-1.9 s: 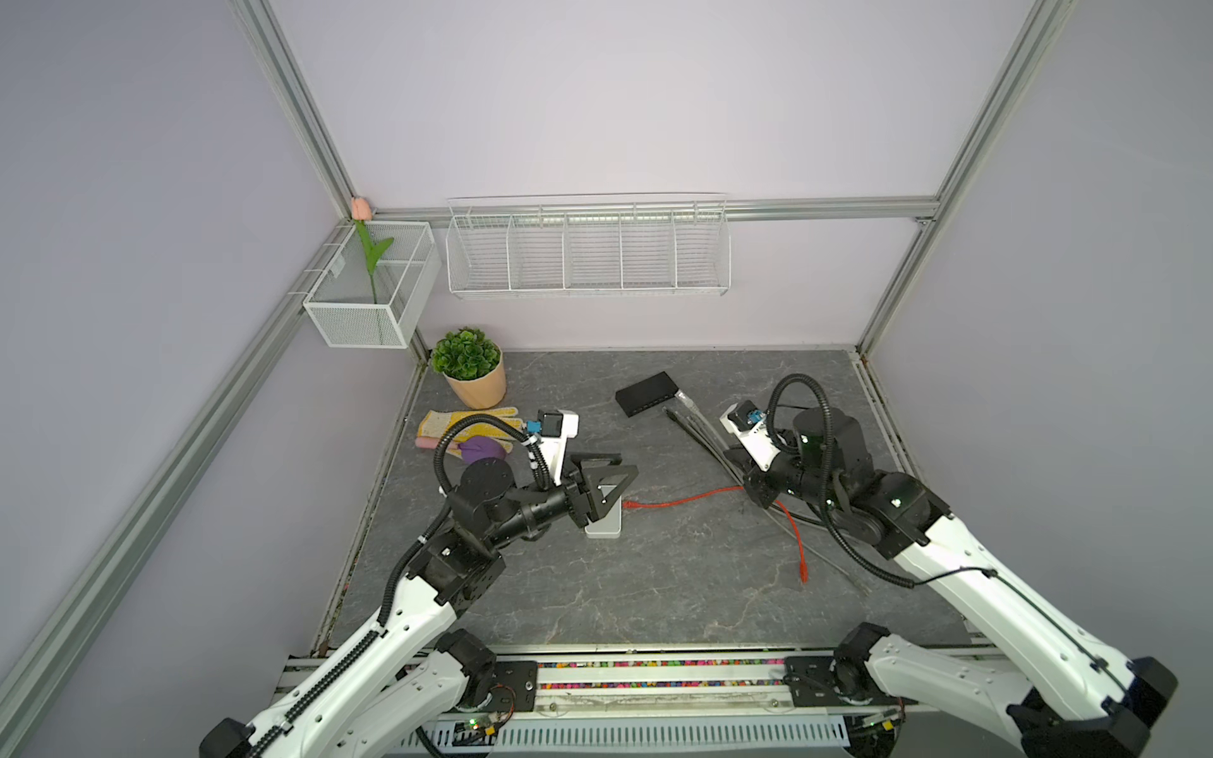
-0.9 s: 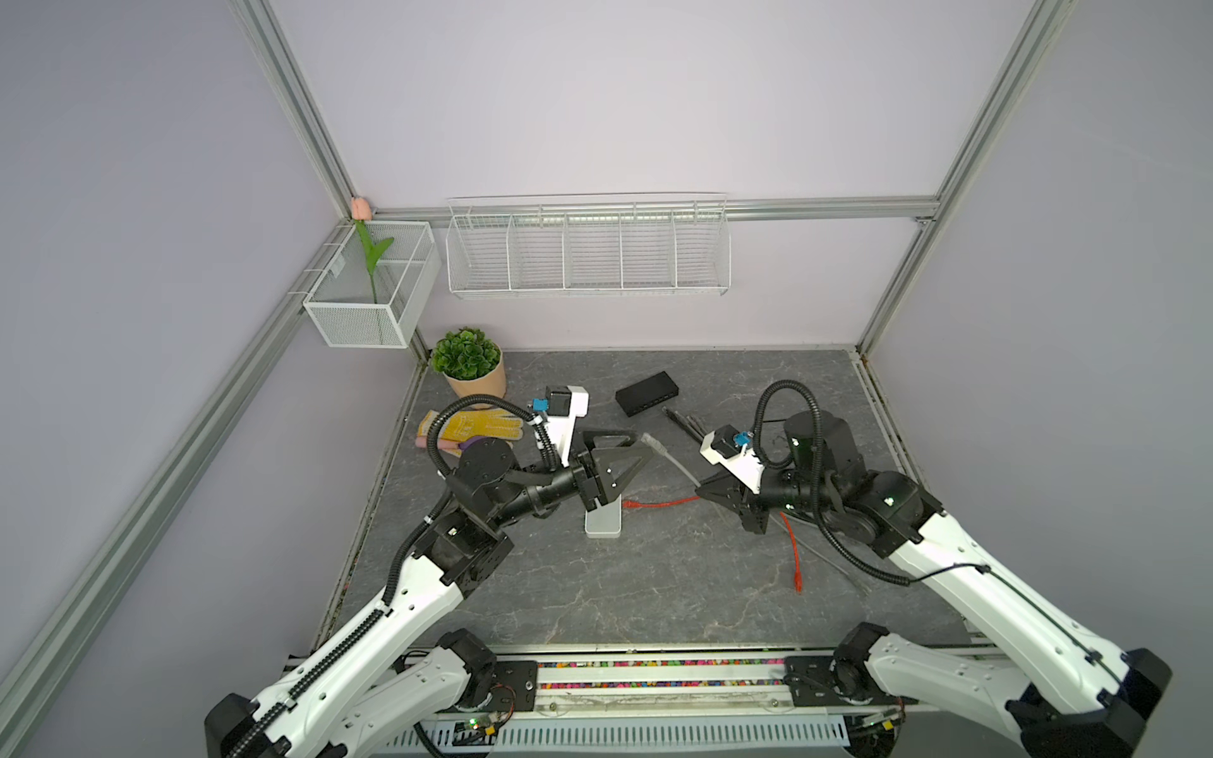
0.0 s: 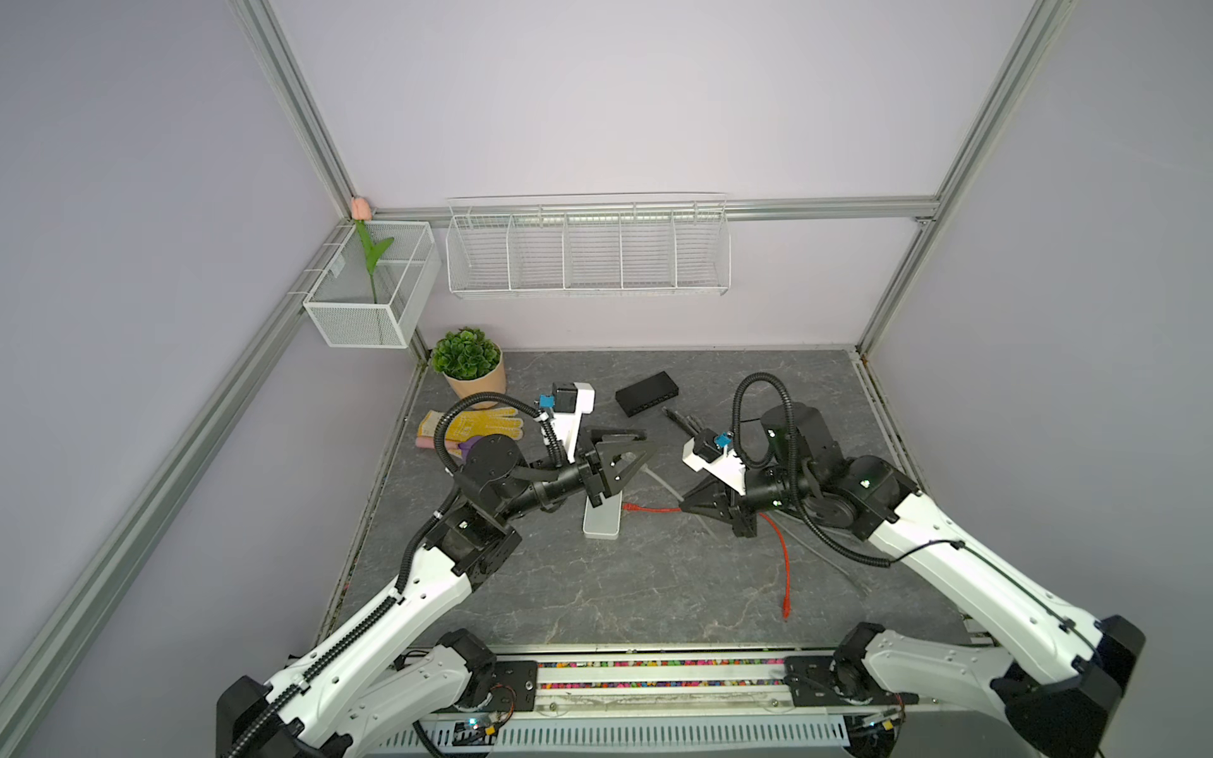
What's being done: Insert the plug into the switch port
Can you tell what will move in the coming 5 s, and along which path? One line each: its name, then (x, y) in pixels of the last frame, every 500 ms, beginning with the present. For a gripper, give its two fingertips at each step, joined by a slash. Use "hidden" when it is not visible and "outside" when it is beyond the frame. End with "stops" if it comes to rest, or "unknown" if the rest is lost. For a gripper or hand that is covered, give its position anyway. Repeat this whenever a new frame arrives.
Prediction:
grey ethernet cable: (711, 529) (705, 536) (703, 536) (695, 536) (694, 534) (692, 534) (696, 523) (723, 488) (732, 497) (730, 530) (730, 546)
robot's left gripper: (644, 433)/(653, 445) (640, 442)/(647, 453) (642, 447)/(645, 451) (633, 441)/(636, 444) (630, 439)/(633, 441) (630, 439)/(633, 442) (629, 439)/(632, 441) (597, 439)/(615, 451) (567, 459)/(588, 462) (560, 496)/(580, 494) (567, 509)/(587, 506)
robot's right gripper: (681, 507)/(681, 505) (678, 515)/(678, 513) (675, 518)/(675, 511) (677, 499)/(680, 474) (643, 479)/(645, 464) (635, 485)/(636, 473) (629, 481)/(630, 477) (643, 464)/(644, 461) (683, 419)/(684, 416) (668, 515)/(669, 513) (654, 535)/(655, 532)

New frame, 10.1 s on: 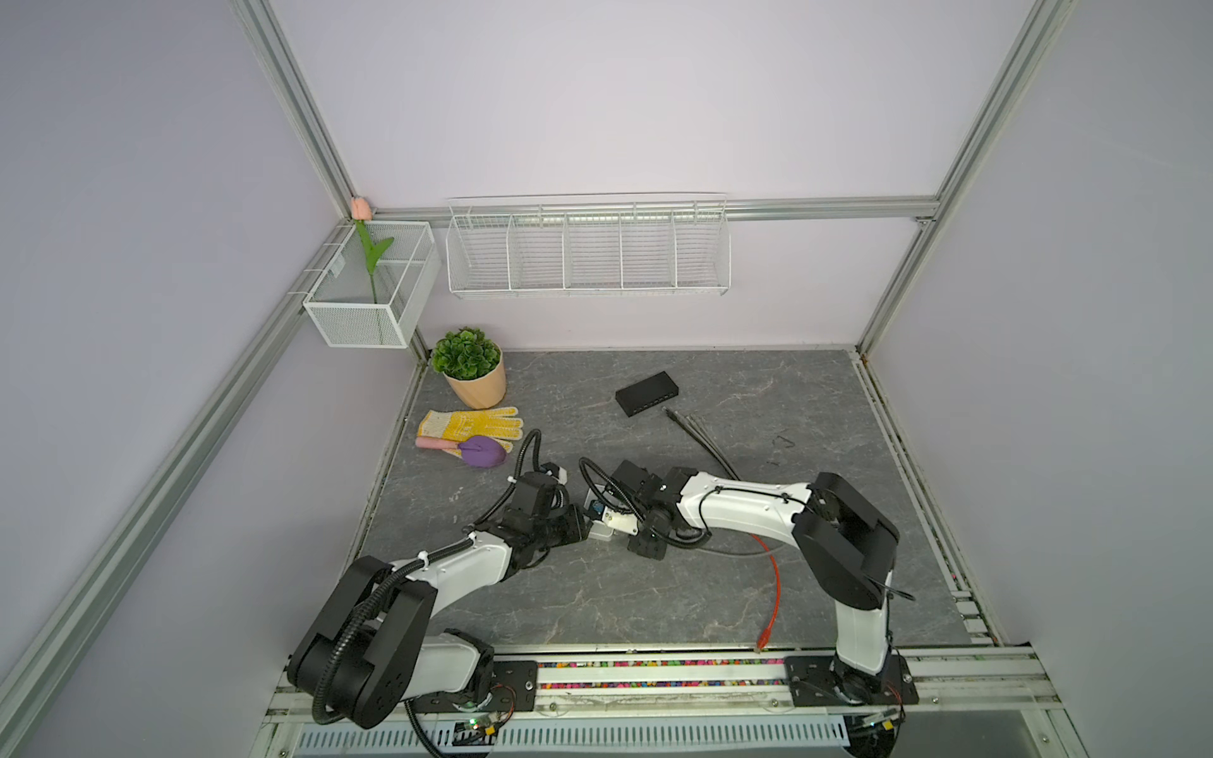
robot's left gripper: (578, 522)/(593, 519) (576, 523)/(592, 519) (571, 496)/(591, 496) (600, 500)/(616, 507) (612, 498)/(625, 504) (616, 508)/(624, 511) (618, 509)/(627, 511) (618, 505)/(628, 506) stops
robot's right gripper: (642, 540)/(643, 538) (646, 543)/(646, 540) (653, 517)/(654, 515) (646, 523)/(646, 521) (643, 527)/(644, 524) (644, 522)/(645, 520) stops

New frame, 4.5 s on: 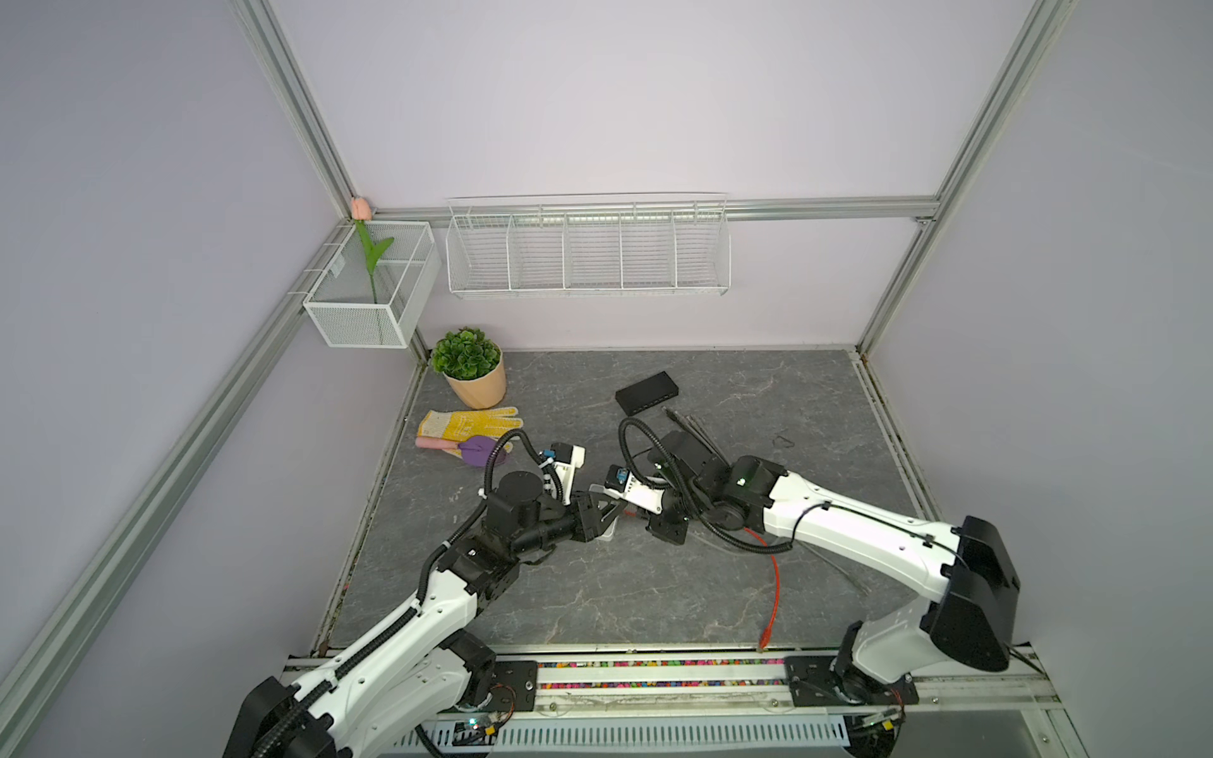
robot's left gripper: (616, 500)/(625, 500) (618, 499)/(621, 499) (618, 498)/(619, 498) (617, 498)/(618, 498) (616, 499)/(617, 499) (615, 499)/(617, 499) (584, 492)/(601, 489) (563, 501)/(581, 494) (564, 509)/(582, 503) (567, 521)/(584, 515) (571, 520)/(587, 514)
robot's right gripper: (639, 515)/(639, 513) (638, 516)/(639, 513) (641, 517)/(644, 507) (640, 516)/(643, 506) (638, 517)/(641, 507) (637, 514)/(638, 510) (640, 511)/(641, 509) (650, 527)/(651, 524) (648, 542)/(649, 540) stops

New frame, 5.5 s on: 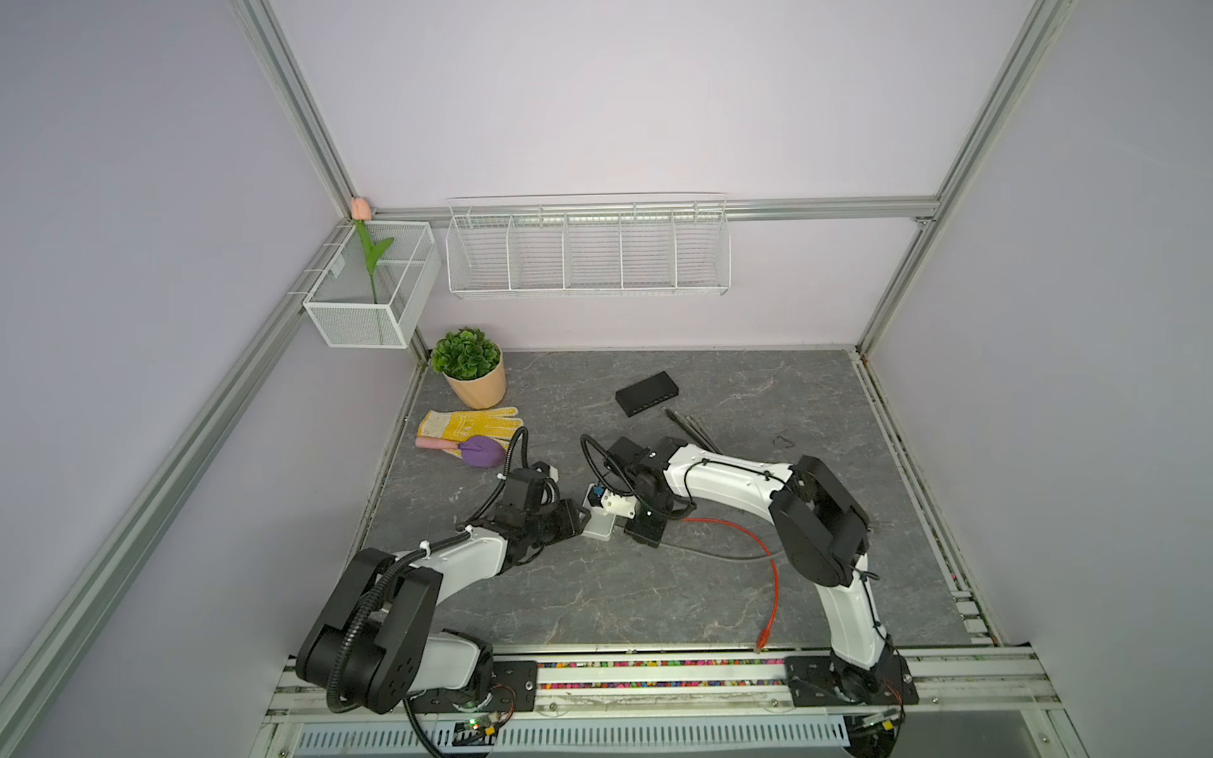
red ethernet cable: (747, 531) (745, 531) (745, 531) (745, 531) (745, 532) (746, 532) (747, 532) (749, 532) (749, 532) (737, 531) (713, 491)
grey ethernet cable: (726, 557) (722, 557) (722, 557) (722, 557) (721, 557) (721, 557) (722, 558) (722, 559) (722, 559) (718, 557) (709, 512)
robot's right gripper: (641, 541)/(642, 539) (637, 543)/(637, 542) (637, 539)/(638, 538) (636, 541)/(637, 539) (634, 542)/(635, 540) (633, 542)/(633, 540) (633, 544)/(633, 543) (632, 544)/(633, 542) (632, 542)/(632, 541) (631, 540)/(632, 536) (620, 518)/(624, 507)

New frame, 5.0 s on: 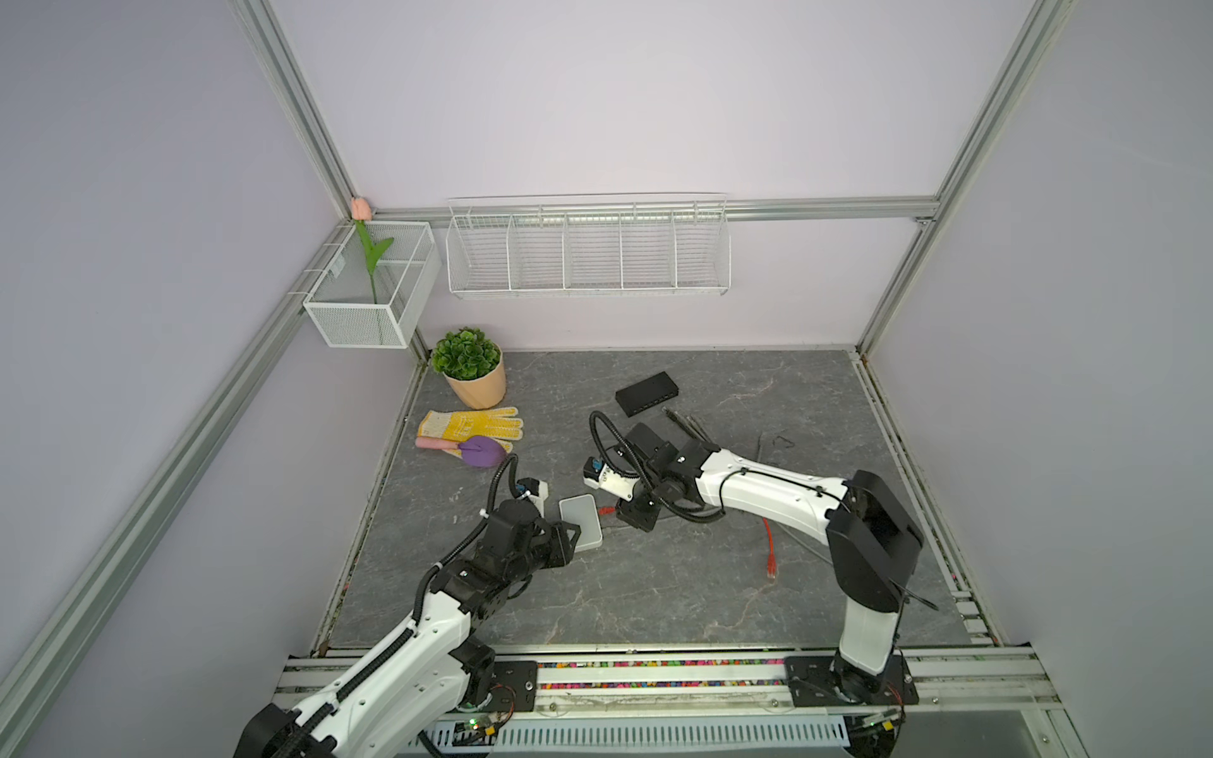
red ethernet cable: (713, 491) (713, 486) (716, 489) (722, 496) (729, 515) stops
grey ethernet cable: (709, 512) (709, 510) (709, 514) (709, 521) (710, 539) (711, 546) (711, 546) (711, 546) (716, 563) stops
grey ethernet cable: (773, 517) (773, 517) (773, 517) (773, 517) (773, 517) (773, 517) (773, 517) (773, 517) (773, 460) (750, 479) (727, 497)
robot's left gripper: (563, 532)/(579, 530) (556, 532)/(573, 528) (550, 526)/(567, 520) (549, 514)/(566, 508) (546, 508)/(563, 501) (543, 502)/(561, 497) (543, 503)/(562, 497) (551, 497)/(568, 493) (577, 485)/(591, 488) (586, 458)/(600, 468) (596, 430)/(611, 442)
robot's right gripper: (620, 518)/(624, 507) (644, 477)/(650, 469) (654, 478)/(661, 473) (667, 504)/(673, 498) (684, 484)/(692, 478) (722, 456)/(731, 453) (725, 460)/(728, 458) (726, 456)/(727, 456) (735, 415)/(736, 413) (700, 454)/(700, 452) (684, 478)/(684, 477)

